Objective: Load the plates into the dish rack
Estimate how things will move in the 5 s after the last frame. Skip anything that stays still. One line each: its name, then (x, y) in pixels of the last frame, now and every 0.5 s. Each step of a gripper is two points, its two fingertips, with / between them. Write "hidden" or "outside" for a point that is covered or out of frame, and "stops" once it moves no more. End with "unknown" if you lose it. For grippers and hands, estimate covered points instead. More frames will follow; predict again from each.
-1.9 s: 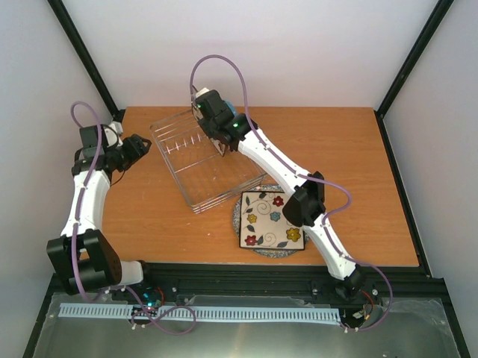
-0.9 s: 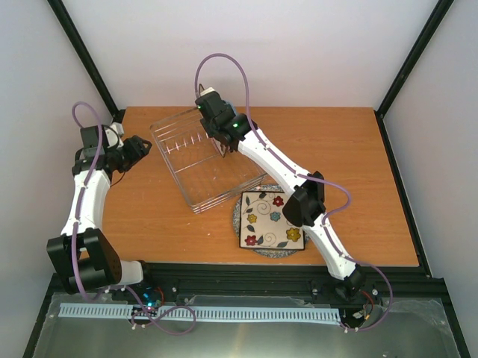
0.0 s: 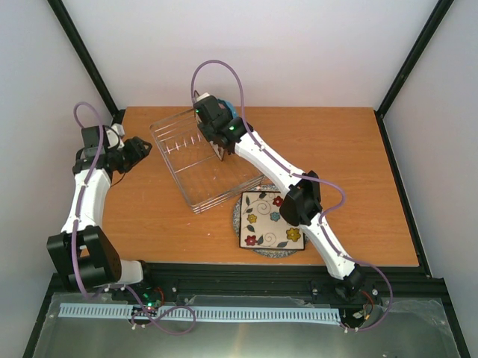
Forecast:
robot's left gripper: (139, 155)/(151, 146) (140, 156)/(151, 147) (140, 156)/(151, 147) (140, 156)/(151, 147) (140, 156)/(151, 147) (140, 157)/(151, 148) (140, 157)/(151, 148) (139, 156)/(150, 146) (140, 164)/(153, 154) (153, 177)/(168, 169) (173, 199)/(186, 192)
robot's right gripper: (212, 119)/(213, 118) (210, 113)/(213, 111) (211, 110)/(211, 110) (214, 108)/(215, 108) (215, 108)/(216, 108) (216, 107)/(216, 107) (220, 106)/(225, 105) (217, 107)/(229, 102) (214, 99)/(230, 93) (268, 122)/(289, 121) (271, 166)/(290, 169)

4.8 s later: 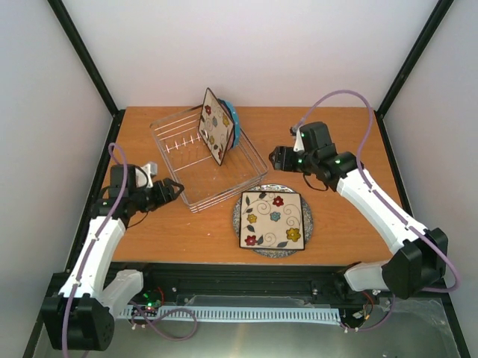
robot's left gripper: (170, 194)/(183, 187) (182, 205)/(196, 200) (181, 209)/(195, 204) (176, 195)/(193, 188) (200, 205)/(215, 203) (220, 222)/(237, 222) (226, 220)/(244, 221) (224, 215)/(242, 216) (228, 214)/(243, 215) (224, 213)/(237, 214) (215, 220)/(225, 219)
robot's right gripper: (270, 157)/(288, 159) (273, 192)/(290, 197) (287, 178)/(300, 184) (282, 156)/(296, 158) (292, 194)/(307, 200) (290, 206)/(304, 212) (290, 209)/(304, 216) (290, 210)/(303, 217) (297, 199)/(313, 205) (307, 185)/(326, 191) (312, 181)/(331, 187)

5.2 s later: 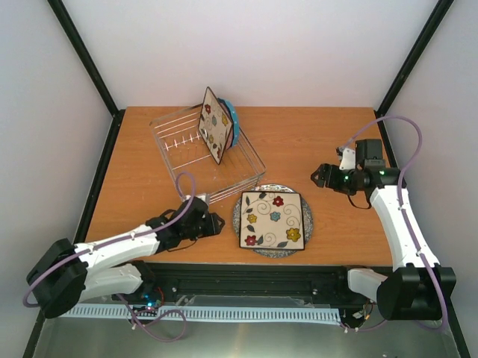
square floral plate: (272, 220) (272, 220) (272, 220) (284, 220) (306, 219) (320, 217) (320, 215) stops
round speckled grey plate: (273, 221) (273, 221) (273, 221) (285, 221) (307, 220) (321, 218) (321, 216) (322, 212) stops
robot's left gripper: (216, 225)/(224, 223) (224, 230)/(234, 226) (232, 227)/(238, 224) (247, 223)/(248, 223) (271, 220)/(272, 219) (283, 213)/(284, 213) (283, 209)/(284, 208) (286, 202)/(286, 202) (276, 191)/(289, 188) (268, 190)/(282, 188) (267, 194)/(279, 197)
robot's right gripper: (312, 177)/(331, 183) (308, 171)/(325, 178) (307, 175)/(325, 181) (313, 162)/(332, 169) (320, 155)/(341, 163) (323, 161)/(345, 169) (324, 173)/(347, 182) (329, 179)/(352, 190) (327, 188)/(353, 199) (320, 204)/(348, 212) (320, 198)/(346, 210)

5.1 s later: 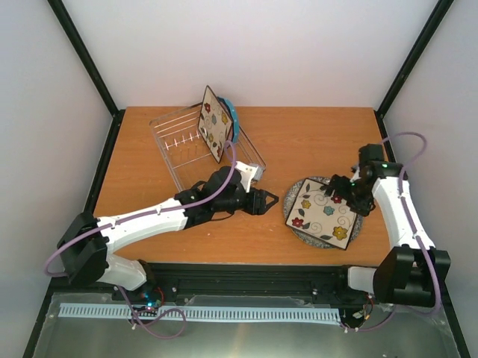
square floral plate: (323, 213) (323, 213) (323, 213) (323, 213) (323, 213) (321, 206) (311, 186) stops
round speckled grey plate: (323, 212) (323, 212) (323, 212) (323, 212) (323, 212) (317, 205) (308, 186) stops
robot's left gripper: (266, 196)/(278, 200) (272, 214)/(284, 221) (274, 224)/(284, 233) (279, 223)/(288, 231) (278, 222)/(288, 230) (278, 221)/(288, 229) (273, 220)/(283, 227) (245, 192)/(257, 192) (262, 195)/(268, 196) (267, 189)/(274, 190) (262, 188)/(269, 189)
robot's right gripper: (326, 194)/(350, 209) (365, 201)/(372, 231) (354, 207)/(356, 235) (356, 213)/(362, 241) (348, 218)/(352, 246) (347, 207)/(347, 234) (345, 174)/(345, 200) (358, 175)/(362, 201) (335, 196)/(338, 212) (320, 196)/(323, 211) (317, 199)/(320, 214)

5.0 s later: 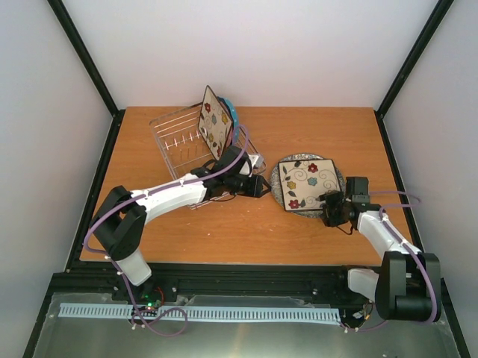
square floral plate: (311, 185) (310, 184) (309, 182) (308, 180) (308, 180) (308, 178) (308, 175) (310, 174) (314, 172) (316, 168) (319, 166)
robot's left gripper: (263, 188)/(270, 189) (258, 186)/(265, 187) (256, 184)/(263, 184) (256, 183)/(263, 184) (246, 172)/(260, 174) (243, 170)/(257, 172) (242, 170)/(256, 172) (241, 170)/(256, 172) (241, 165)/(257, 168) (223, 139)/(239, 138) (209, 135)/(227, 133)
robot's right gripper: (317, 199)/(320, 214) (315, 194)/(318, 209) (315, 191)/(316, 206) (319, 195)/(320, 213) (312, 191)/(312, 209) (312, 186)/(311, 203) (311, 197)/(311, 199) (315, 194)/(315, 195) (320, 189)/(320, 190) (325, 182)/(326, 183) (328, 180)/(328, 181)

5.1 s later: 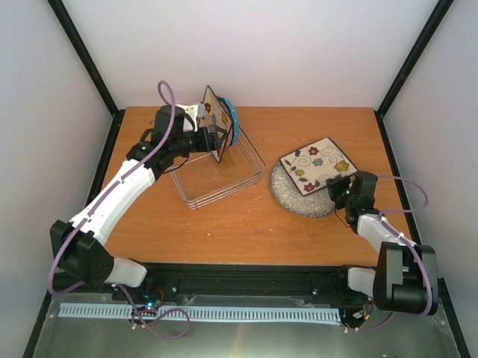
square floral plate: (319, 166) (320, 163) (318, 148) (313, 123) (285, 116) (253, 109) (251, 108) (247, 99) (235, 104) (231, 104) (230, 102)
robot's left gripper: (208, 135)/(226, 133) (204, 136)/(224, 133) (199, 136)/(221, 133) (167, 138)/(188, 127) (135, 143)/(155, 127) (141, 159)/(160, 143) (143, 154)/(157, 144) (151, 146)/(160, 140) (158, 143)/(159, 143) (159, 145)/(159, 145) (161, 153)/(161, 153)
robot's right gripper: (329, 180)/(329, 181) (330, 178)/(330, 179) (329, 163)/(330, 163) (330, 137)/(331, 137) (300, 128)/(300, 128) (273, 118)/(274, 118) (270, 117)/(270, 117) (267, 109)/(268, 110) (255, 113)/(255, 113) (251, 110)/(252, 110) (246, 111)/(247, 111)

